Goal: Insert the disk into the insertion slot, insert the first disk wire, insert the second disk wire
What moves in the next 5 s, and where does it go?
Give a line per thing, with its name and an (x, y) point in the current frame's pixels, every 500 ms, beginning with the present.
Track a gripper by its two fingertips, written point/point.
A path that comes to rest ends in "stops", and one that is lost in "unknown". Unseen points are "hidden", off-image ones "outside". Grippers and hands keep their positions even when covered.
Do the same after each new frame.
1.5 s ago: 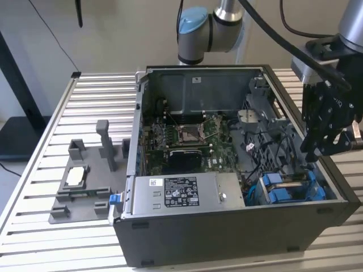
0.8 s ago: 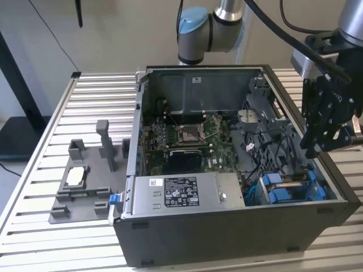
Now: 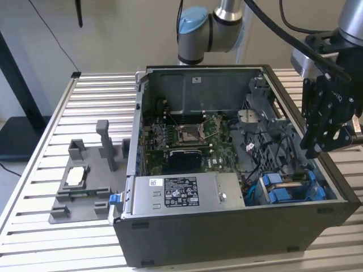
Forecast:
black two-finger gripper: (310, 156)/(303, 147) (309, 157)/(303, 147) (309, 157)/(302, 147) (309, 157)/(302, 147) (308, 156)/(301, 147) (305, 152)/(299, 143) (302, 146)/(296, 137) (297, 140)/(291, 131) (293, 137)/(287, 128) (289, 136)/(284, 127) (286, 136)/(280, 128)

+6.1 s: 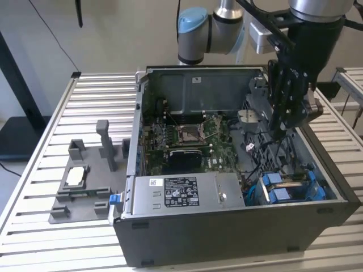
black two-finger gripper: (278, 138)/(273, 129) (278, 138)/(273, 130) (278, 139)/(273, 130) (278, 139)/(273, 130) (278, 139)/(273, 130) (278, 140)/(273, 131) (278, 140)/(272, 132) (277, 141)/(273, 134) (277, 142)/(274, 136) (277, 142)/(275, 139) (279, 146)/(277, 142)

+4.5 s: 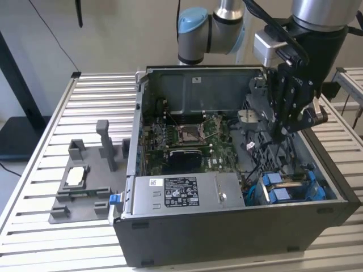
black disk cable: (261, 151) (262, 153) (263, 154) (263, 155) (264, 157) (264, 158) (264, 160) (264, 161) (264, 162) (265, 164) (266, 166)
black two-finger gripper: (277, 142)/(275, 139) (279, 146)/(277, 142) (281, 149)/(278, 146) (282, 153)/(280, 149) (283, 155)/(281, 152) (283, 157)/(281, 154) (284, 159)/(281, 155) (283, 160)/(281, 157) (282, 162)/(280, 158) (283, 163)/(281, 160) (286, 165)/(283, 161)

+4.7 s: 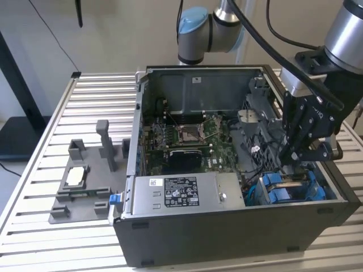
black disk cable: (265, 164) (266, 168) (267, 170) stops
black two-finger gripper: (284, 164)/(281, 160) (287, 165)/(285, 162) (289, 167)/(287, 164) (291, 168)/(289, 165) (292, 169)/(289, 166) (292, 170)/(289, 166) (292, 171)/(289, 167) (292, 172)/(289, 168) (292, 173)/(289, 169) stops

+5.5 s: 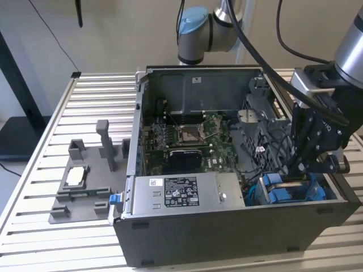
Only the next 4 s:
black two-finger gripper: (292, 176)/(289, 172) (292, 176)/(289, 173) (294, 179)/(289, 172) (299, 185)/(287, 170) (305, 192)/(286, 167) (309, 197)/(285, 166) (297, 184)/(288, 170) (294, 177)/(290, 170) (296, 173)/(292, 166)

